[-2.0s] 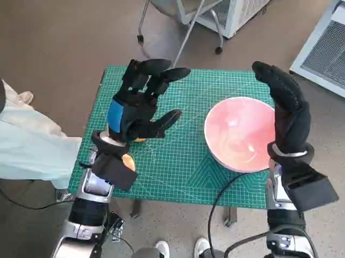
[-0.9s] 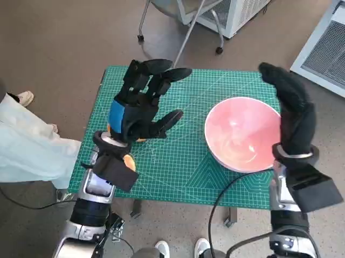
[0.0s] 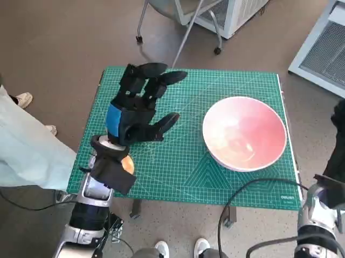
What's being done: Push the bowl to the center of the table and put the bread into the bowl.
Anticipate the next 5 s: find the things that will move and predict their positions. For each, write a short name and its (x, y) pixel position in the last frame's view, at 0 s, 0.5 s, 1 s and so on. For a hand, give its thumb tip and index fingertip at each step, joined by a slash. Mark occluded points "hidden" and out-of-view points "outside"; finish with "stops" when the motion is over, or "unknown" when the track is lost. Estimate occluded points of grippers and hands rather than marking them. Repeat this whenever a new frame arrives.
pink bowl: (246, 134) (246, 134) (246, 134) (234, 127) (214, 124) (202, 121) (199, 121) stops
hand on the left: (178, 115)/(167, 66) (177, 114)/(164, 66) (168, 117)/(154, 69) (151, 118)/(132, 71) (140, 119)/(119, 73) (134, 121)/(114, 76) (128, 124)/(111, 80) (111, 124)/(112, 79) (108, 127)/(121, 87) (111, 133)/(132, 98) (116, 133)/(137, 100)
hand on the right: outside (344, 131)/(325, 111) (325, 118)/(301, 106) (309, 110)/(286, 100) (292, 96)/(268, 87) (282, 84)/(259, 78) (282, 75)/(260, 70) (287, 74)/(250, 54) (289, 87)/(241, 53) (292, 103)/(239, 60) (294, 105)/(240, 61)

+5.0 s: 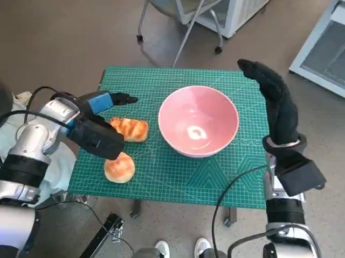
long ridged bread roll: (128, 130) (128, 130) (128, 130) (128, 130) (128, 117) (131, 82) (156, 67) (185, 86) (194, 101) (199, 109) (209, 118)
hand on the left: (116, 133)/(137, 100) (118, 135)/(139, 108) (121, 137)/(141, 114) (124, 139)/(142, 117) (125, 127)/(140, 104) (130, 97)/(144, 67) (152, 85)/(171, 51) (179, 101)/(202, 72) (185, 114)/(213, 91) (170, 121)/(199, 97) (146, 129)/(177, 102)
hand on the right: (294, 105)/(240, 61) (293, 107)/(240, 64) (293, 108)/(241, 65) (294, 110)/(242, 67) (294, 111)/(243, 68) (294, 111)/(243, 69) (295, 110)/(246, 68) (298, 109)/(248, 66) (301, 110)/(251, 66) (301, 110)/(251, 67) (299, 110)/(250, 69)

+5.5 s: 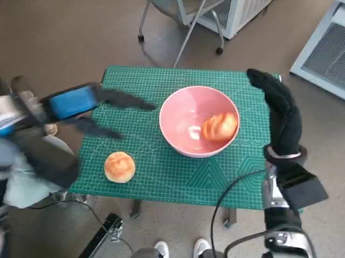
long ridged bread roll: (219, 127) (201, 134) (193, 140) stops
round bread bun: (120, 167) (120, 167) (120, 167) (120, 166) (121, 164) (125, 161) (121, 153) (134, 107) (175, 91) (194, 96) (196, 108)
hand on the left: (122, 137)/(155, 107) (93, 164)/(125, 135) (92, 180)/(125, 149) (99, 183)/(133, 156) (107, 183)/(140, 162) (118, 173)/(145, 160) (117, 164)/(140, 154) (127, 121)/(154, 104) (171, 107)/(197, 92) (193, 111)/(215, 97) (194, 117)/(217, 93)
hand on the right: (297, 109)/(249, 71) (296, 109)/(246, 71) (293, 110)/(243, 71) (293, 109)/(242, 71) (294, 109)/(241, 71) (296, 111)/(242, 71) (297, 112)/(243, 71) (297, 111)/(244, 71) (295, 109)/(243, 70) (296, 109)/(244, 69) (300, 109)/(249, 69)

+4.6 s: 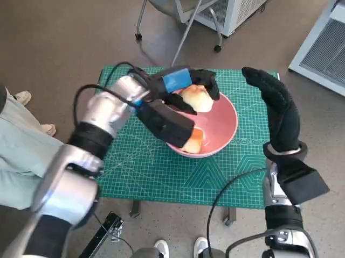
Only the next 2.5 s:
round bread bun: (197, 98) (198, 110) (201, 116) (203, 118) stops
hand on the left: (196, 113)/(217, 98) (197, 117)/(218, 90) (203, 115)/(222, 78) (192, 98)/(198, 43) (173, 89)/(163, 23) (158, 101)/(134, 36)
hand on the right: (296, 109)/(244, 69) (301, 109)/(250, 69) (303, 108)/(252, 69) (307, 102)/(256, 64) (308, 93)/(257, 56) (304, 86)/(254, 49)

